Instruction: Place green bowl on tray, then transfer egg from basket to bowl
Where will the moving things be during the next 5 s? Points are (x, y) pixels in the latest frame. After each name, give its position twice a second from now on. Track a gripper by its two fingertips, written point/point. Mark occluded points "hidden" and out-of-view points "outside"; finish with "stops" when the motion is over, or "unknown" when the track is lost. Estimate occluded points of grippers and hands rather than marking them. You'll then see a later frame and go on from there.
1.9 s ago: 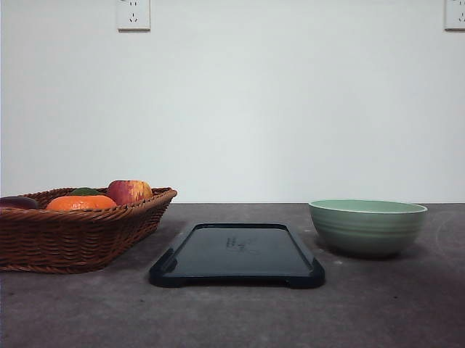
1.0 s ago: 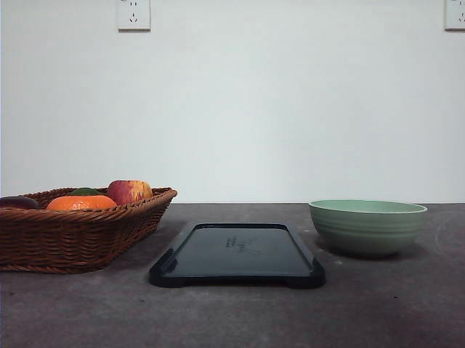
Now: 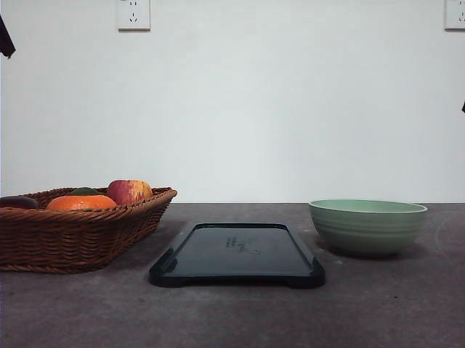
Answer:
green bowl: (368, 228) (368, 228) (368, 228) (368, 228) (365, 181) (316, 128) (259, 169) (237, 205) (232, 220) stops
robot's right gripper: outside (440, 104)/outside (401, 180)/(425, 185) (406, 228)/(412, 230) (422, 200)/(422, 200) (351, 130)/(351, 130) (281, 164)/(281, 164) (272, 203)/(272, 203) (262, 216)/(276, 219) (267, 162)/(281, 165) (296, 139)/(311, 142)

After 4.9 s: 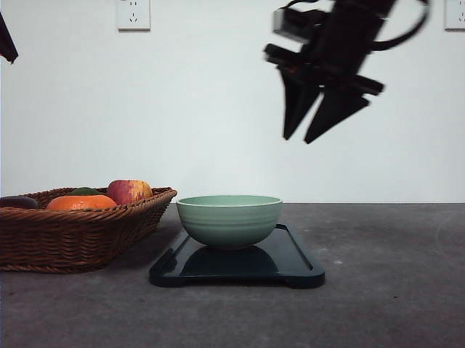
robot's left gripper: outside/(7, 63) outside/(8, 63) (20, 76)/(52, 61) (63, 136)/(98, 127) (72, 187)/(105, 182) (70, 223)/(103, 220) (75, 222)/(108, 219) (73, 231)/(106, 228) (81, 229)/(102, 227) (84, 229)/(99, 228) (86, 190)/(101, 188)
robot's right gripper: (284, 140)/(298, 143) (364, 143)/(381, 146) (381, 132)/(398, 136) (379, 130)/(397, 134) (379, 129)/(397, 134) (379, 129)/(397, 134) stops

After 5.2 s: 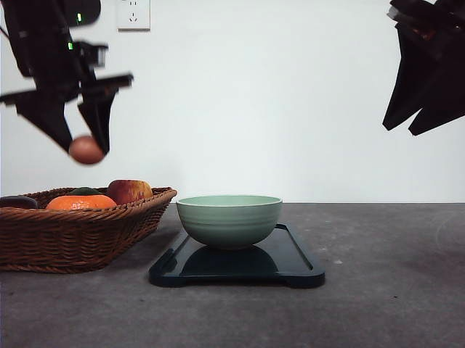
brown egg: (86, 150) (163, 98) (211, 118) (225, 180) (229, 212) hidden hidden hidden hidden hidden hidden
robot's left gripper: (88, 156)/(103, 154) (161, 106)/(175, 100) (218, 126)/(232, 120) (227, 192)/(242, 188) (232, 228)/(247, 226) (237, 232)/(261, 228) (230, 186)/(254, 180) (163, 81)/(187, 71) (33, 127)/(60, 115) (40, 100)/(40, 100) (19, 88)/(19, 88)
robot's right gripper: (382, 130)/(401, 135) (382, 130)/(400, 135) (382, 130)/(401, 135) (382, 130)/(401, 135) (385, 134)/(404, 138) (389, 138)/(408, 142) (392, 142)/(411, 146) (395, 145)/(414, 149) (394, 145)/(413, 149) (393, 144)/(394, 145) (392, 144)/(393, 144)

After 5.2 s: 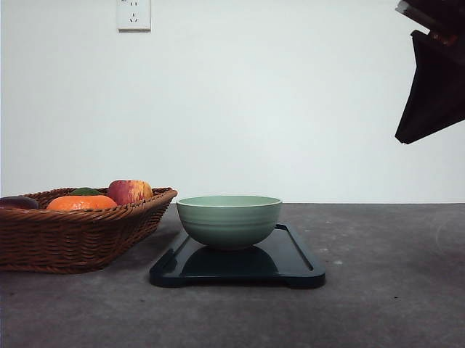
robot's right gripper: (392, 144)/(393, 144) (391, 142)/(392, 143) (390, 141)/(391, 141) (430, 120)/(431, 120) outside outside stops

